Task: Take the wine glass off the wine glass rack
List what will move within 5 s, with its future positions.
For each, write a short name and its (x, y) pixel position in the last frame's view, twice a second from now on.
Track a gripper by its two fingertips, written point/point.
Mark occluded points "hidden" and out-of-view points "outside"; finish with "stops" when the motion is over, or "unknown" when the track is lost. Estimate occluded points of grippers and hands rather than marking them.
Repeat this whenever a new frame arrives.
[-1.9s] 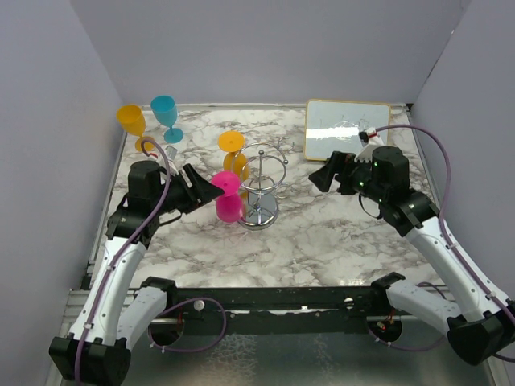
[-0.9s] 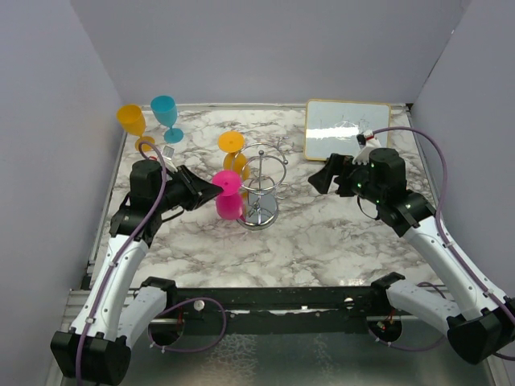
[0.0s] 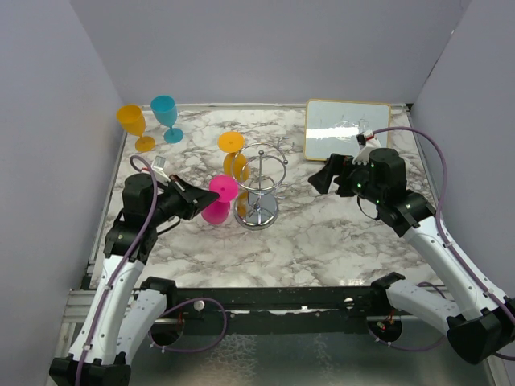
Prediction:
pink wine glass: (219, 200) (203, 200) (207, 135) (221, 81) (276, 104) (288, 121) (295, 124) (315, 153) (313, 186) (311, 194) (307, 196)
robot's left gripper: (218, 195)/(219, 195) (204, 195)/(205, 195) (177, 148)/(178, 148) (224, 107)/(224, 108) (266, 145)/(266, 145) (279, 155)/(279, 156) (276, 147)/(283, 173) (268, 153)/(280, 179) (270, 151)/(283, 170) (292, 171)/(303, 181) (291, 183)/(298, 188)
robot's right gripper: (310, 178)/(334, 179) (312, 178)/(336, 178) (312, 167)/(336, 162) (311, 176)/(318, 145) (300, 159)/(298, 138) (298, 157)/(297, 151) (307, 163)/(307, 162) (320, 206)/(321, 205) (332, 217)/(332, 216) (329, 220)/(329, 219) (329, 220)/(329, 219)

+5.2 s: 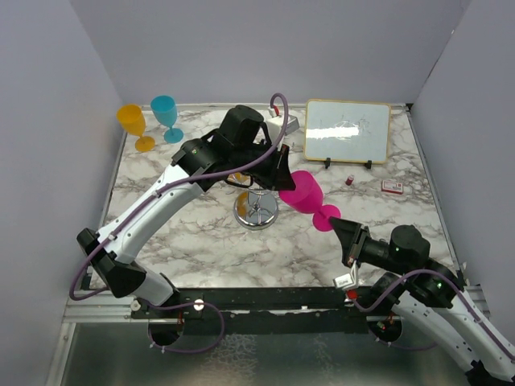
pink wine glass: (306, 197) (306, 166) (225, 123) (156, 118) (134, 143) (133, 148) (131, 150) stops
robot's left gripper: (295, 187)/(296, 188) (290, 158)/(290, 158) (198, 78)/(198, 78) (139, 119)/(139, 119) (118, 146)/(118, 146) (118, 149)/(118, 149) (117, 152)/(117, 152) (104, 154)/(119, 146) (89, 126)/(112, 111) (195, 149)/(208, 139) (213, 148)/(221, 140)
robot's right gripper: (329, 220)/(328, 220) (333, 224)/(330, 211) (329, 230)/(335, 204) (316, 220)/(332, 184) (317, 205)/(339, 171) (318, 205)/(341, 171) (314, 205)/(336, 171) (313, 205)/(334, 171) (306, 209)/(325, 174) (302, 213)/(318, 178) (298, 213)/(313, 179)

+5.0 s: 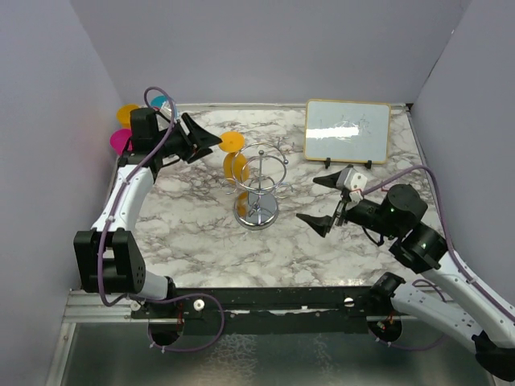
yellow wine glass: (234, 158) (234, 158) (234, 158) (234, 158) (233, 159) (227, 155) (224, 149) (211, 116) (212, 86) (233, 100) (243, 106)
robot's left gripper: (213, 149)/(221, 140) (223, 144)/(227, 139) (223, 137)/(225, 135) (224, 137)/(226, 136) (225, 138)/(226, 137) (225, 131)/(225, 131) (218, 124)/(218, 123) (209, 101)/(209, 101) (208, 82)/(208, 83) (231, 106)/(231, 106) (234, 112)/(234, 112)
robot's right gripper: (297, 213)/(313, 180) (301, 208)/(319, 176) (302, 208)/(320, 176) (301, 209)/(319, 176) (301, 209)/(319, 177) (302, 209)/(320, 177) (302, 210)/(320, 177) (302, 200)/(322, 171) (261, 153)/(278, 133) (255, 136)/(259, 122) (270, 135)/(275, 122)

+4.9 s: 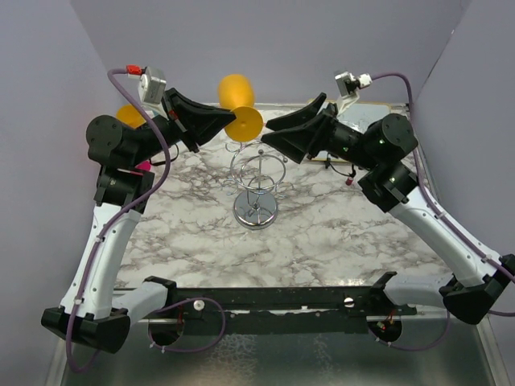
yellow wine glass: (240, 106) (256, 106) (272, 106) (289, 106) (296, 159) (308, 177) (314, 176) (310, 167) (307, 157) (252, 122) (200, 135)
robot's left gripper: (234, 111)/(234, 111) (234, 114)/(234, 115) (236, 121)/(236, 121) (229, 114)/(241, 139) (240, 113)/(251, 126) (274, 127)/(282, 134) (294, 160)/(303, 165) (298, 172)/(299, 173) (294, 146)/(294, 146) (201, 91)/(202, 91) (157, 129)/(158, 129)
robot's right gripper: (264, 135)/(268, 122) (261, 133)/(263, 125) (254, 134)/(254, 134) (293, 148)/(293, 146) (310, 206)/(310, 204) (323, 215)/(323, 214) (332, 214)/(332, 213) (332, 217)/(331, 216) (338, 223)/(340, 206) (345, 237)/(360, 210) (325, 233)/(339, 190)

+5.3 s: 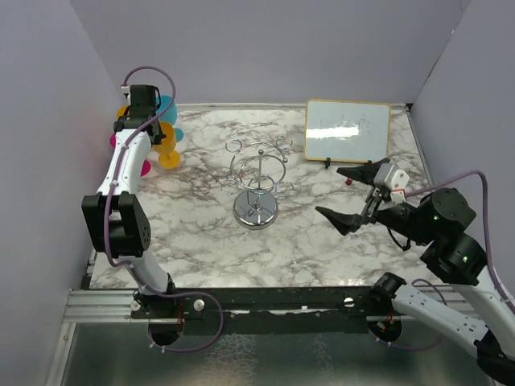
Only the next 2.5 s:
robot's left gripper: (150, 141)/(151, 141) (156, 145)/(157, 145) (149, 145)/(163, 140) (142, 108)/(169, 103) (194, 104)/(224, 116) (142, 115)/(180, 124)
robot's right gripper: (316, 205)/(336, 169) (315, 189)/(340, 159) (300, 157)/(331, 140) (340, 131)/(373, 128) (364, 139)/(401, 133) (391, 137)/(433, 130)

